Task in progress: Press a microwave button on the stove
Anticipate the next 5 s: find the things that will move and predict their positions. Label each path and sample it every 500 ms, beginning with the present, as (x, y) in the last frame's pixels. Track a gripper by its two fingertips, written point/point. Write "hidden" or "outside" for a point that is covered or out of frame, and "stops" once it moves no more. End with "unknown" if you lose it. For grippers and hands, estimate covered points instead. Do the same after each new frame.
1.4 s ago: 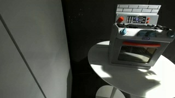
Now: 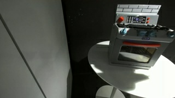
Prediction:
black robot gripper: outside outside (165, 19)/(165, 18) (159, 19)/(159, 18) (157, 19)/(157, 18) (157, 19)/(157, 18) (156, 19)/(156, 18) (156, 19)/(155, 19) (154, 19)/(154, 19) (154, 20)/(153, 19) (153, 20)/(153, 19)

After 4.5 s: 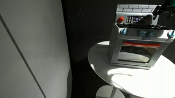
black robot gripper: (154, 20)/(153, 19) (153, 20)/(153, 19) (152, 20)/(152, 19) (151, 20)/(151, 19) (150, 20)/(149, 19) (149, 19)/(149, 19) (149, 19)/(148, 19) (149, 19)/(148, 19) (151, 19)/(150, 18) (156, 19)/(156, 19) (168, 18)/(168, 17)

